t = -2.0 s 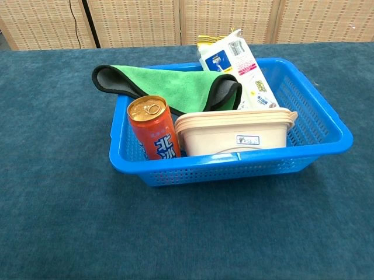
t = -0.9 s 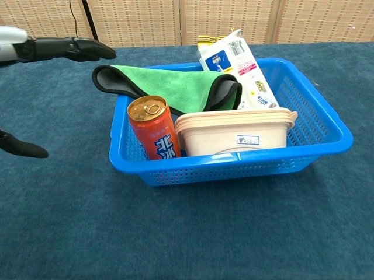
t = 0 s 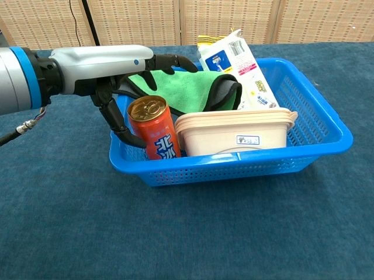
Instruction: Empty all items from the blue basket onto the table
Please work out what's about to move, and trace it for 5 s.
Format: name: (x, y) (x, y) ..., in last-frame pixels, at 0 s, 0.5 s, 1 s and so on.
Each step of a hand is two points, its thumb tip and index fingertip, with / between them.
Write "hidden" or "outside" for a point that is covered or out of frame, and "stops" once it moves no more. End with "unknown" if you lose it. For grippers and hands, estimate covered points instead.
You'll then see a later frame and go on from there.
orange soda can: (154, 131) (163, 125) (163, 81) (93, 41) (46, 52) (59, 97) (61, 98) (61, 98) (61, 98) (61, 98) hidden
stack of beige containers: (235, 138) (242, 136) (252, 135) stops
left robot hand: (144, 145)/(196, 70) (153, 132)/(181, 97) (152, 81)/(178, 40) (72, 31)/(92, 11) (33, 48)/(47, 17) (32, 63)/(52, 12) (50, 55)/(56, 15) (150, 108)/(189, 47) (188, 118)/(219, 61) (193, 119)/(216, 69) (180, 105)/(202, 70)

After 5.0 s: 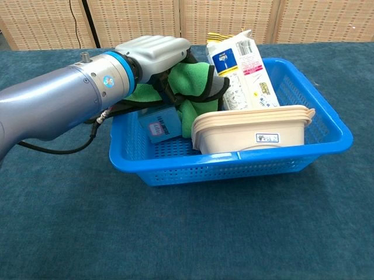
green and grey cloth: (168, 93) (120, 34) (66, 23) (53, 54) (58, 77) stops
small light blue box: (160, 117) (164, 116) (166, 115) (167, 115) (167, 115) (167, 115) (167, 115) (168, 117) (166, 107) (118, 56) (47, 74)
left robot hand: (180, 105)/(202, 70) (140, 30)/(167, 0) outside (37, 26)/(53, 0) (68, 68)/(99, 16) (117, 114)/(153, 48) (147, 132)/(177, 70) (162, 137)/(187, 77) (165, 125)/(185, 74) (119, 74)/(138, 23) (46, 91)/(69, 45)

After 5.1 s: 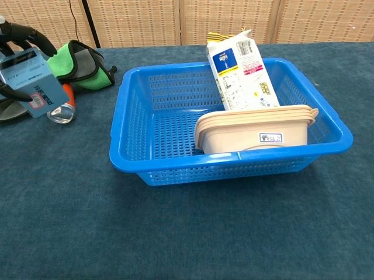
small light blue box: (33, 82) (51, 128) stops
white wipes packet: (243, 78) (243, 78) (243, 78) (243, 78) (243, 78) (238, 79) (231, 54) (241, 44) (252, 1) (312, 20) (271, 58)
stack of beige containers: (255, 135) (255, 135) (255, 135) (255, 135) (255, 135) (255, 137) (250, 132) (242, 120) stops
blue plastic basket: (228, 121) (228, 121) (228, 121) (228, 121) (228, 121) (228, 123) (221, 108) (219, 113) stops
left robot hand: (31, 99)/(55, 54) (0, 73)/(32, 25) outside outside outside outside outside outside outside outside outside
right robot hand: outside outside outside (303, 58)/(281, 12) (255, 59)/(244, 21) (231, 57)/(228, 40) (227, 26)/(227, 8) (239, 18)/(238, 0) outside outside outside

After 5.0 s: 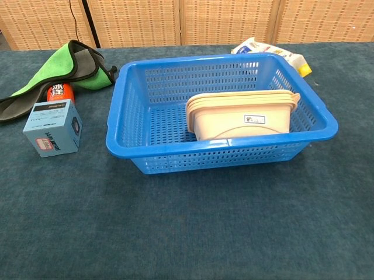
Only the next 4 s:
stack of beige containers: (242, 120) (242, 120) (242, 120) (242, 120) (235, 106) (256, 22) (314, 8) (331, 30) (325, 43)
right robot hand: outside (280, 70)/(240, 3) (254, 125)/(213, 67) (248, 118)/(223, 90) (240, 91)/(222, 74) outside outside (333, 21)/(322, 0) (321, 41)/(310, 0)

